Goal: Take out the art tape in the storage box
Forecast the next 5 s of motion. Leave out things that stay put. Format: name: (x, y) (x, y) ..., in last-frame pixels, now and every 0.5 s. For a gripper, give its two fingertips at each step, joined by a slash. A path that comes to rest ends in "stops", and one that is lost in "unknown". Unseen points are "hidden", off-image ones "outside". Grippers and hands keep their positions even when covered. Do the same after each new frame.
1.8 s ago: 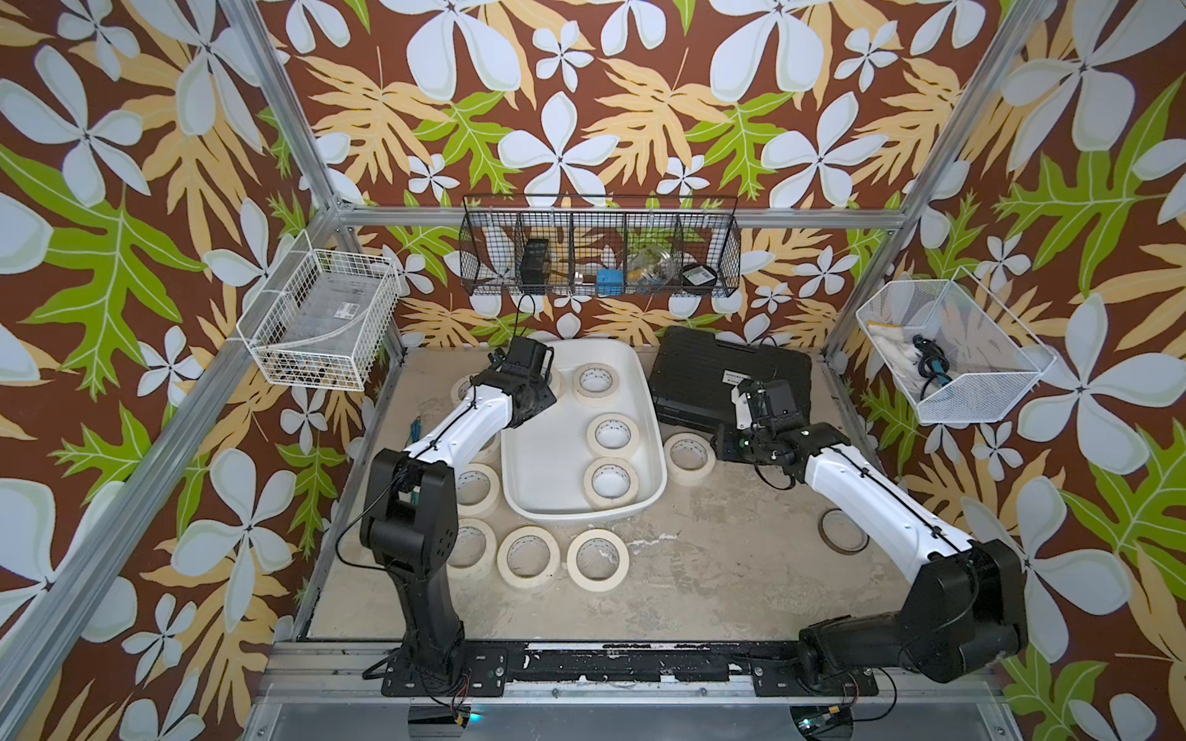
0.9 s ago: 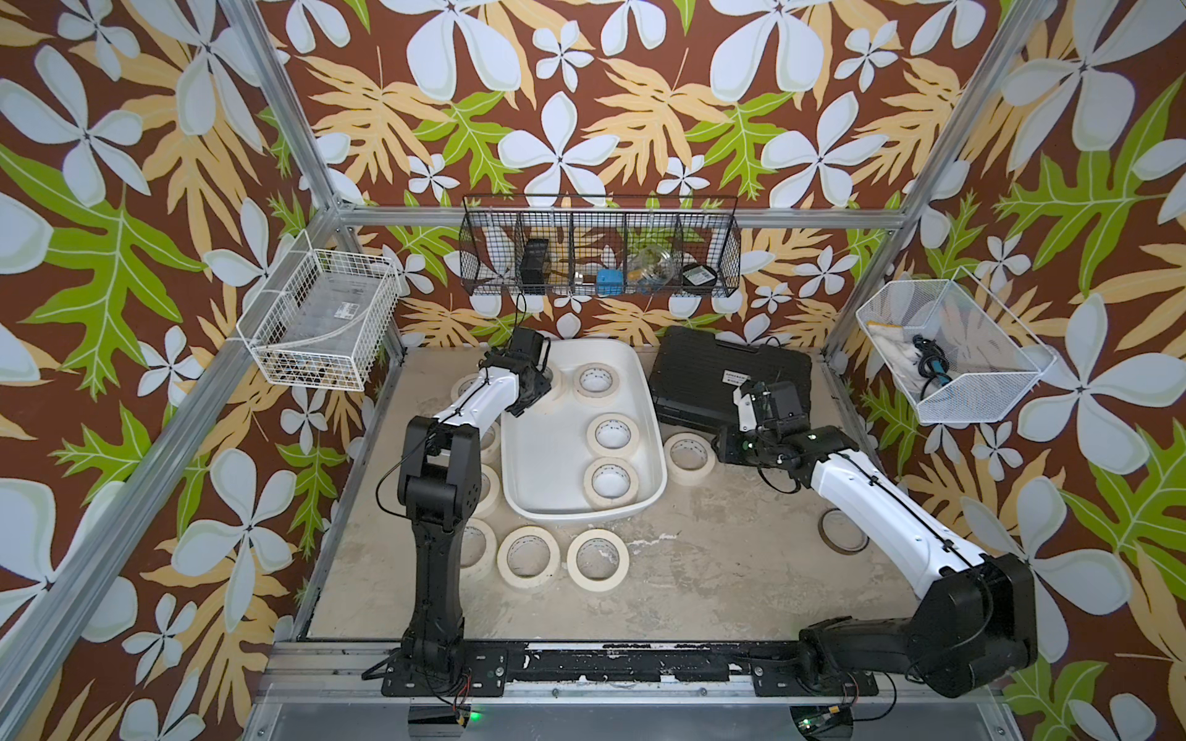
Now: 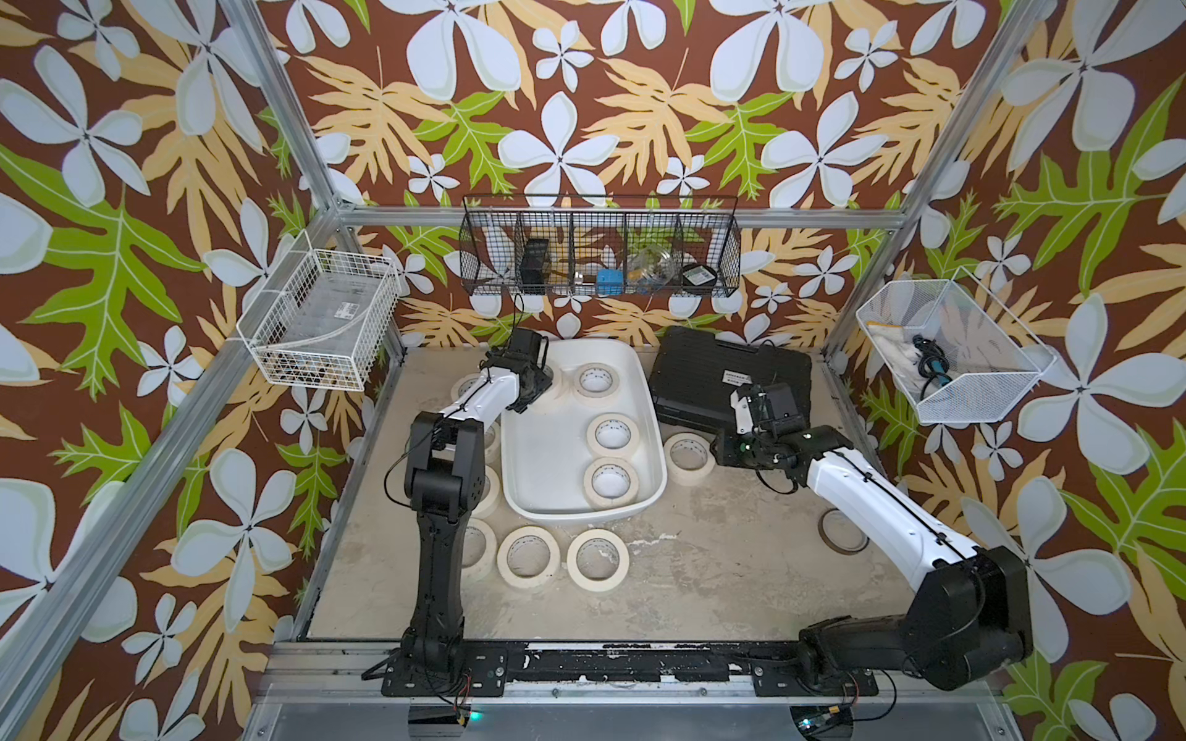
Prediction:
cream masking tape roll: (539, 383) (545, 387) (599, 411) (619, 458) (619, 474) (620, 472) (623, 468) (632, 465) (693, 448) (738, 459) (743, 463)
left gripper: (543, 387)/(528, 402) (539, 393)/(532, 404) (593, 417)/(584, 428) (613, 461)/(604, 472) (612, 476)/(604, 487) (615, 474)/(607, 485) (617, 468)/(609, 481) (619, 458)/(613, 478) (587, 448)/(586, 467) stops
right gripper: (712, 441)/(717, 463) (708, 441)/(713, 463) (680, 421)/(688, 443) (649, 432)/(658, 452) (628, 452)/(637, 472) (629, 456)/(639, 476) (635, 460)/(645, 478) (643, 465)/(652, 476) (704, 452)/(712, 465) (751, 461)/(758, 474) (754, 464)/(762, 477)

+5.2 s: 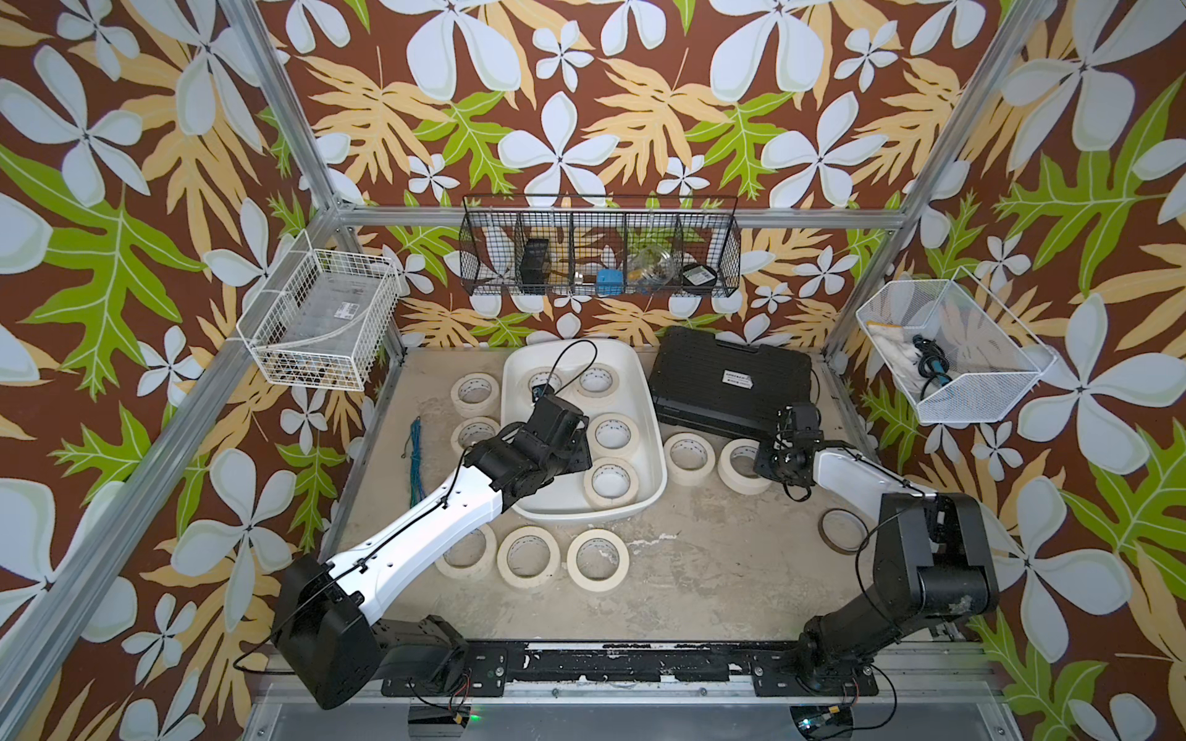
cream masking tape roll: (610, 482) (610, 482) (610, 482) (610, 482) (609, 482) (606, 480) (597, 463) (581, 460) (578, 463) (580, 465) (596, 454)
left gripper: (587, 448)/(586, 469) (586, 458)/(582, 478) (599, 469)/(591, 487) (601, 480)/(588, 498) (603, 482)/(590, 498) (599, 482)/(590, 493) (589, 467)/(582, 478) (575, 463)/(568, 476) (571, 466)/(564, 479) (572, 468)/(565, 481) (576, 454)/(572, 477)
right gripper: (756, 465)/(764, 478) (754, 463)/(764, 480) (762, 446)/(769, 465) (756, 438)/(763, 458) (737, 439)/(744, 459) (722, 437)/(730, 458) (700, 426)/(710, 448) (612, 440)/(623, 466) (587, 447)/(598, 473) (589, 463)/(598, 477) (609, 457)/(616, 470)

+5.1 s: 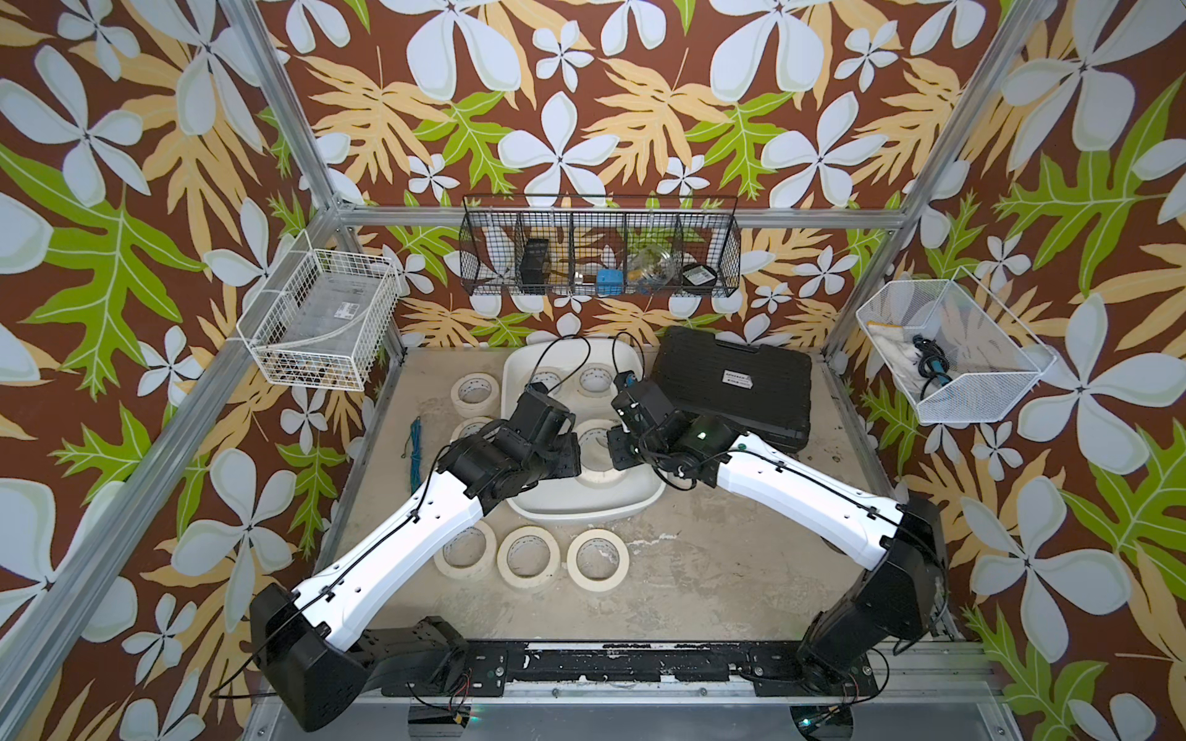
cream masking tape roll: (599, 452) (667, 466) (708, 487) (696, 507) stops
left gripper: (576, 452)/(573, 476) (574, 452)/(570, 475) (573, 453)/(570, 475) (574, 454)/(571, 476) (576, 454)/(572, 476) (582, 454)/(579, 475) (594, 446)/(589, 466) (602, 432)/(592, 450) (607, 431)/(595, 446) (602, 434)/(593, 445) (589, 428)/(580, 439)
right gripper: (612, 456)/(619, 469) (682, 469)/(689, 482) (722, 487)/(730, 500) (708, 505)/(716, 518) (705, 501)/(712, 516) (704, 487)/(711, 507) (704, 463)/(712, 487) (694, 453)/(707, 479) (693, 456)/(706, 482) (693, 454)/(706, 480) (684, 444)/(697, 468)

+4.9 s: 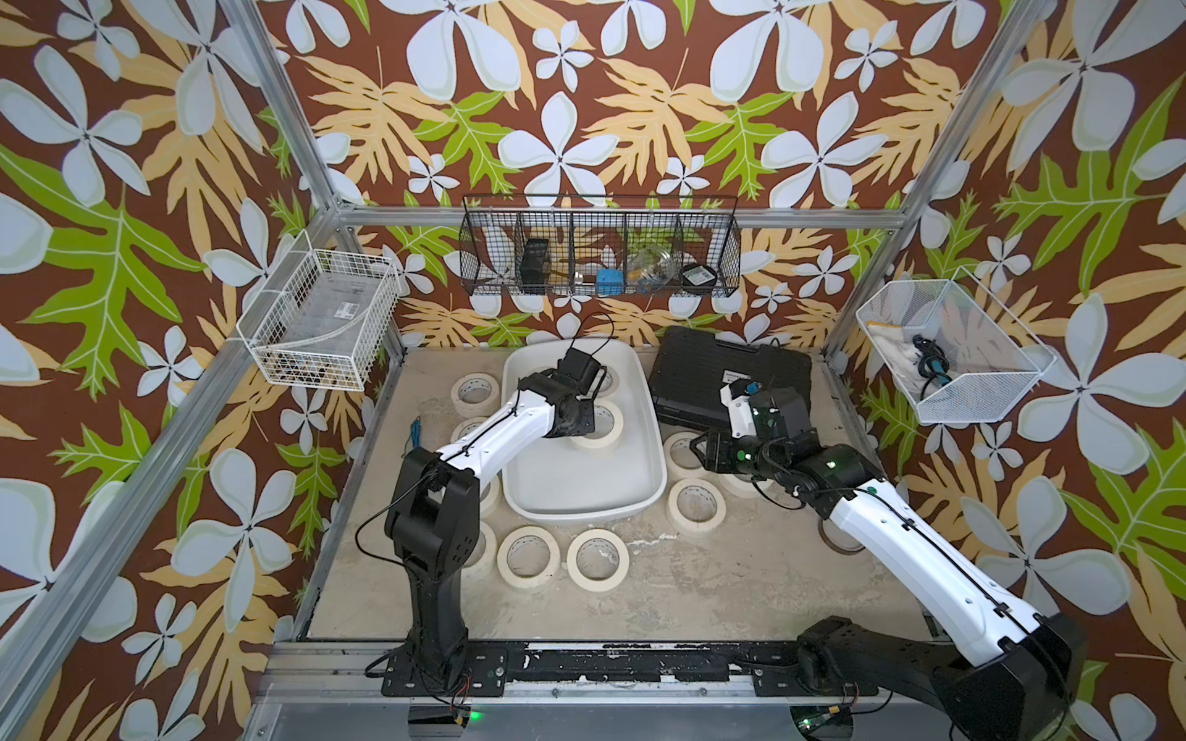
cream masking tape roll: (595, 424) (593, 437) (590, 450) (589, 458) (587, 459) (593, 456) (618, 451) (700, 454) (742, 488) (747, 499) (752, 510)
left gripper: (589, 426)/(580, 437) (586, 440)/(577, 451) (583, 454)/(574, 465) (580, 461)/(573, 472) (580, 461)/(573, 475) (582, 453)/(576, 471) (582, 443)/(579, 465) (578, 443)/(576, 464) (584, 447)/(580, 467) stops
right gripper: (689, 445)/(702, 469) (649, 442)/(661, 466) (609, 438)/(621, 463) (591, 440)/(602, 464) (594, 449)/(604, 466) (605, 453)/(614, 466) (635, 451)/(643, 464) (718, 456)/(725, 469) (760, 491)/(766, 504) (761, 499)/(769, 513) (761, 507)/(772, 522)

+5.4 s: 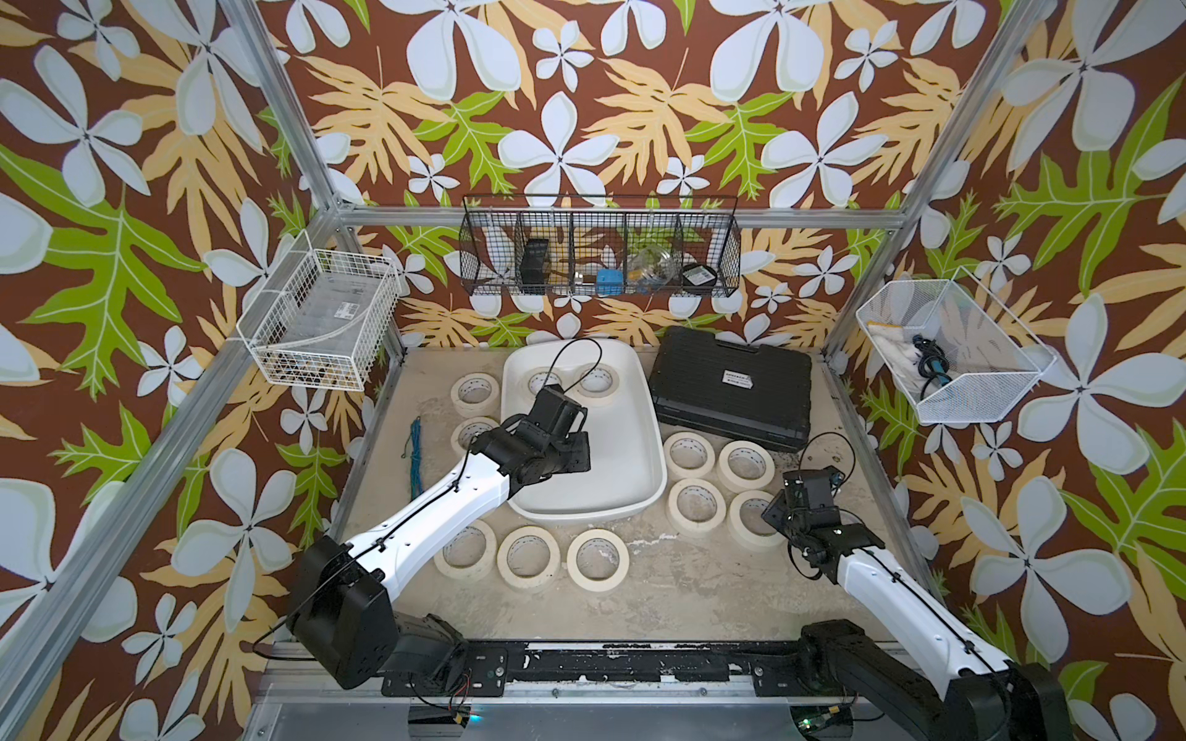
cream masking tape roll: (543, 385) (543, 385) (543, 385) (549, 386) (556, 387) (558, 392) (594, 427) (601, 472) (603, 480) (610, 479) (634, 485)
left gripper: (587, 450)/(584, 471) (570, 416)/(559, 434) (560, 395)/(539, 411) (556, 393)/(540, 408) (552, 391)/(541, 404) (551, 396)/(541, 407) (582, 433)/(574, 444) (587, 475)/(580, 487) (588, 483)/(581, 497) (594, 475)/(586, 497) (601, 462)/(593, 491)
right gripper: (762, 513)/(775, 530) (762, 480)/(766, 503) (745, 472)/(752, 496) (743, 471)/(751, 495) (741, 469)/(751, 493) (731, 453)/(740, 477) (682, 430)/(693, 454) (628, 452)/(642, 475) (613, 469)/(625, 491) (625, 479)/(634, 494) (650, 488)/(660, 503)

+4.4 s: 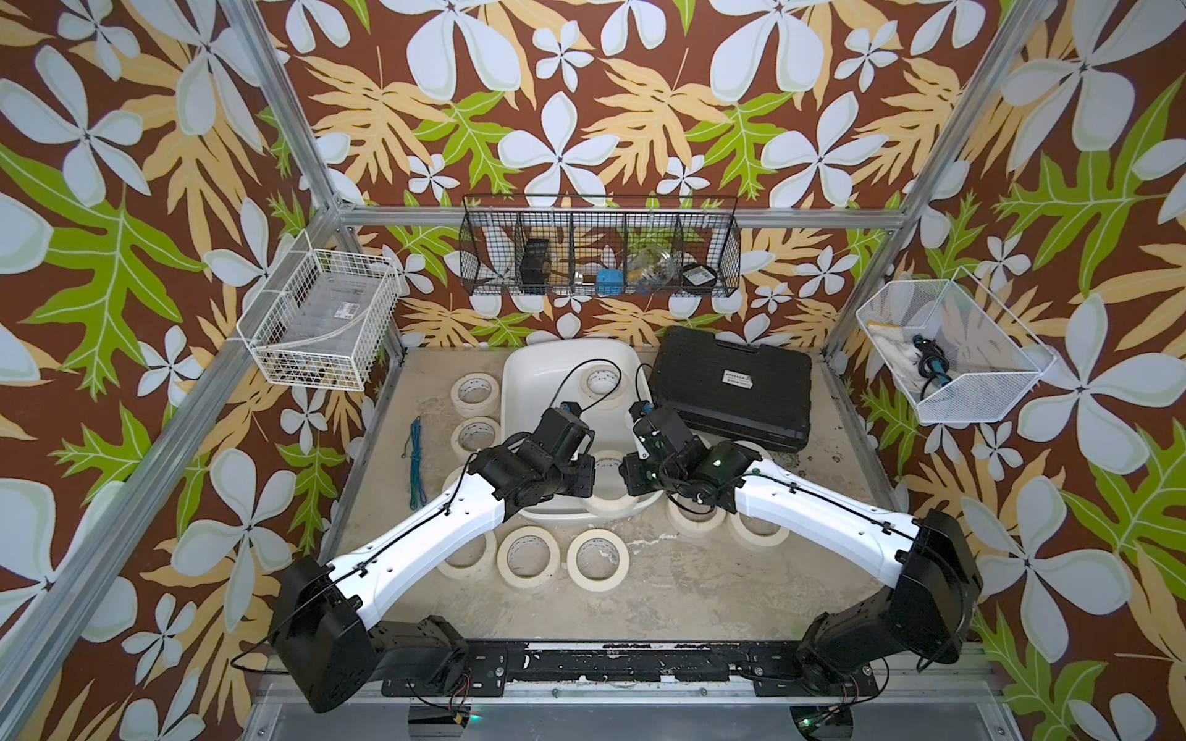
cream masking tape roll: (606, 480) (625, 474) (671, 528) (678, 559) stops
left gripper: (591, 478)/(584, 498) (606, 463)/(597, 493) (584, 456)/(576, 484) (586, 456)/(578, 484) (587, 456)/(580, 484) (587, 458)/(582, 484) (593, 429)/(585, 453) (598, 400)/(588, 422) (603, 384)/(590, 403) stops
right gripper: (621, 480)/(630, 495) (641, 478)/(650, 493) (688, 530)/(697, 545) (695, 559)/(702, 574) (688, 559)/(697, 574) (682, 552)/(691, 571) (679, 540)/(690, 562) stops

